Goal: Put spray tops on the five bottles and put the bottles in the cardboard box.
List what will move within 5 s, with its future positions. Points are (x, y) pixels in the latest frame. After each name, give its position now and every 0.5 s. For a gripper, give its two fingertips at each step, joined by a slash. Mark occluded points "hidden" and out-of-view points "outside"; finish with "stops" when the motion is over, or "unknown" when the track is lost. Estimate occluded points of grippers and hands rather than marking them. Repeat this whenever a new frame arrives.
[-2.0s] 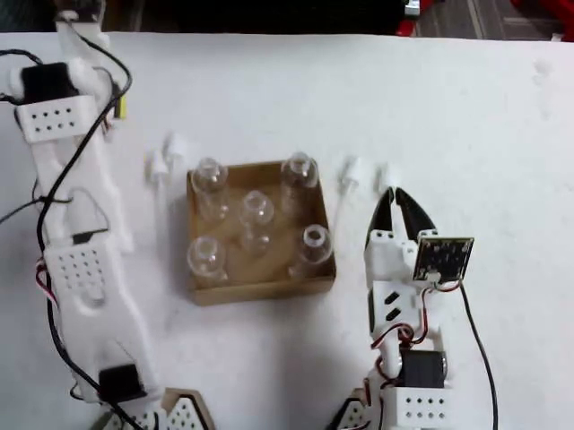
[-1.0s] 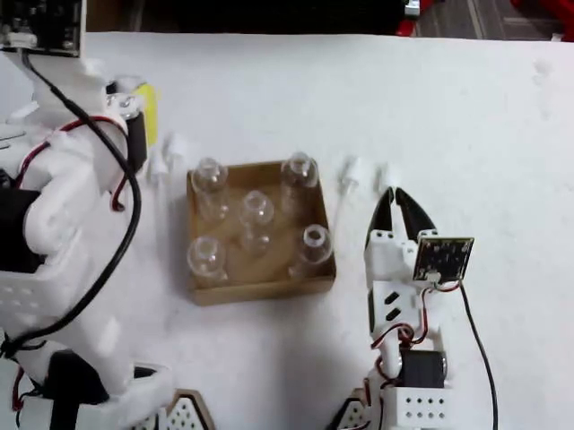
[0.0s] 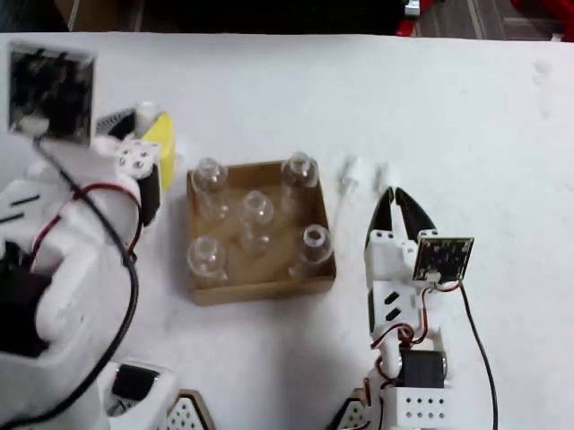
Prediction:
white spray top: (146, 121) (173, 49) (195, 55) (220, 73) (213, 71) (209, 71) (209, 81) (211, 100) (212, 120) (210, 144) hidden
left gripper: (137, 108)/(165, 112) (168, 21)/(195, 24) (189, 29)/(215, 35) (214, 48)/(239, 56) (206, 44)/(233, 52) (203, 43)/(230, 50) (203, 54)/(229, 60) (205, 74)/(229, 80) (206, 93)/(230, 98) (202, 105)/(233, 109) (191, 105)/(225, 109)

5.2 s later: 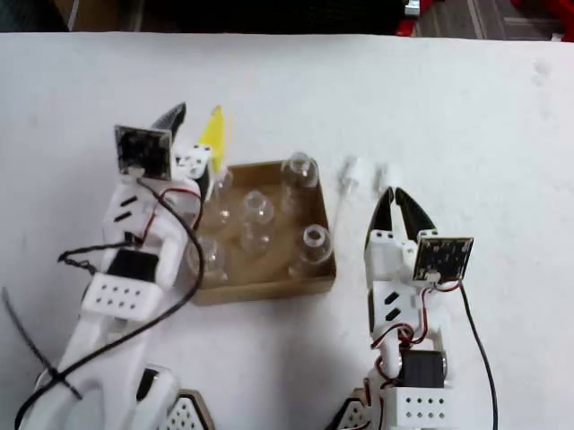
left gripper: (185, 102)/(219, 106) (139, 117)/(181, 116) (79, 193)/(124, 190) (102, 215)/(147, 211) (97, 204)/(141, 200) (101, 175)/(141, 172) (115, 154)/(151, 151) (132, 143)/(166, 139) (138, 148)/(169, 144) (145, 150)/(164, 147) (145, 154)/(163, 153)

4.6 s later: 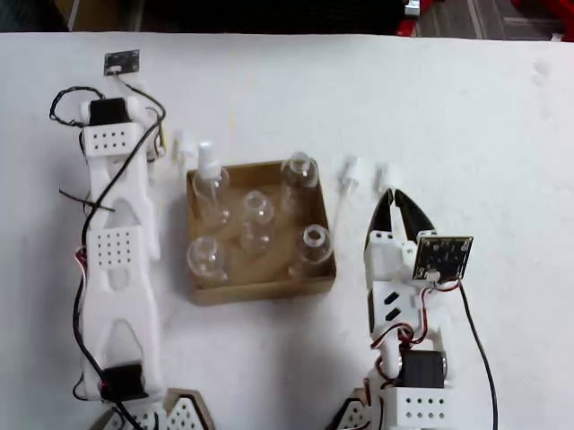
white spray top: (155, 177) (154, 177) (152, 177) (152, 177) (151, 177) (151, 177) hidden hidden (133, 148) (170, 149) (207, 151)
left gripper: (146, 150)/(163, 148) (145, 155)/(163, 155) (143, 158)/(161, 160) (143, 162)/(160, 166) (143, 164)/(159, 168) (143, 157)/(159, 161) (142, 131)/(161, 134) (132, 132)/(157, 134) (122, 132)/(152, 134) (161, 131)/(191, 136) (199, 130)/(228, 136)

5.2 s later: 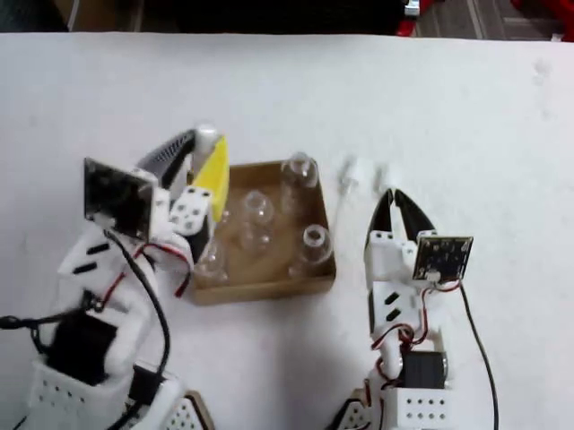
white spray top: (205, 151) (197, 150) (208, 168) (208, 191) (210, 209) (213, 224) (209, 232) (205, 239) stops
left gripper: (195, 129)/(223, 135) (187, 127)/(216, 133) (200, 148)/(226, 153) (199, 177)/(225, 180) (202, 193)/(227, 197) (207, 211)/(232, 214) (168, 197)/(207, 200) (130, 177)/(179, 176) (125, 133)/(167, 127) (151, 114)/(186, 109) (163, 128)/(193, 121)

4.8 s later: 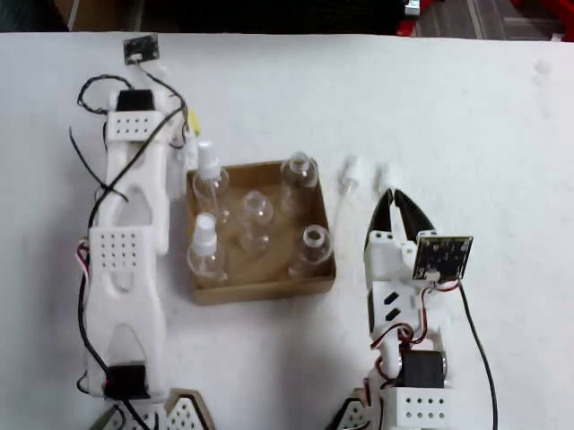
white spray top: (185, 157) (185, 157) (178, 165) (153, 191) hidden hidden (165, 238) (165, 238) (165, 238) (152, 224) (138, 212)
left gripper: (161, 122)/(194, 115) (165, 138)/(193, 132) (169, 154)/(187, 153) (151, 176)/(169, 177) (158, 192)/(175, 193) (158, 192)/(175, 194) (153, 195)/(171, 197) (153, 204)/(177, 208) (154, 213)/(182, 218) (158, 207)/(176, 211) (134, 199)/(151, 202)

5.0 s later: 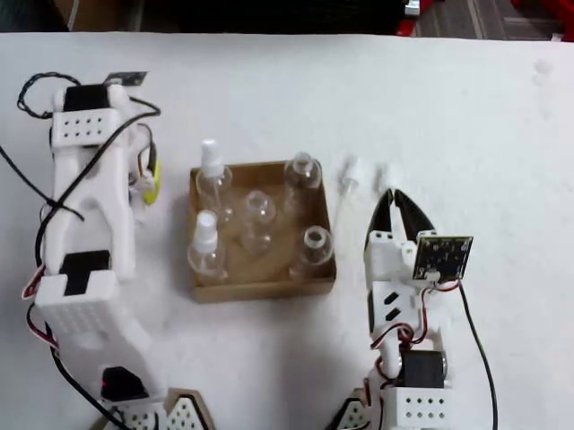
white spray top: (138, 212) hidden (152, 121) (228, 99) (255, 109) (252, 112) (253, 124) (259, 140) (262, 153) (263, 163) (261, 172)
left gripper: (134, 199)/(151, 202) (135, 144)/(157, 144) (135, 81)/(165, 80) (214, 55)/(242, 57) (245, 70)/(269, 75) (243, 74)/(266, 79) (245, 88)/(267, 93) (253, 107)/(274, 112) (259, 122)/(280, 128) (261, 131)/(285, 138) (259, 132)/(288, 139)

